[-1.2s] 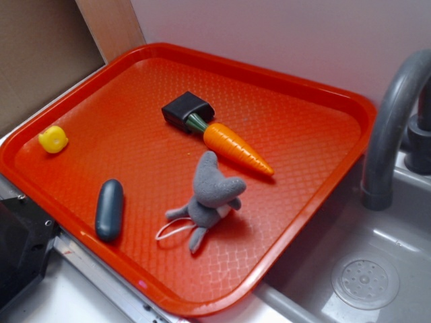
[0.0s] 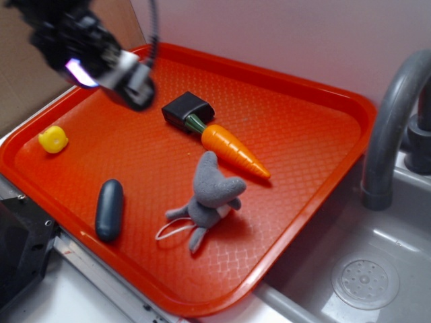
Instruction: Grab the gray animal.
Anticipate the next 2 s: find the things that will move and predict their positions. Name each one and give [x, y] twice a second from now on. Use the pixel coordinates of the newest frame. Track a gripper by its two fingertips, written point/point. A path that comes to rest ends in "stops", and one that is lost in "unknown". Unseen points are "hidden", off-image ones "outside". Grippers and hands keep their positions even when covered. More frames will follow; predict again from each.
robot's right gripper: [109, 85]/[147, 103] [177, 139]/[216, 168] [201, 169]/[238, 203] [210, 193]/[244, 230] [209, 195]/[240, 226]

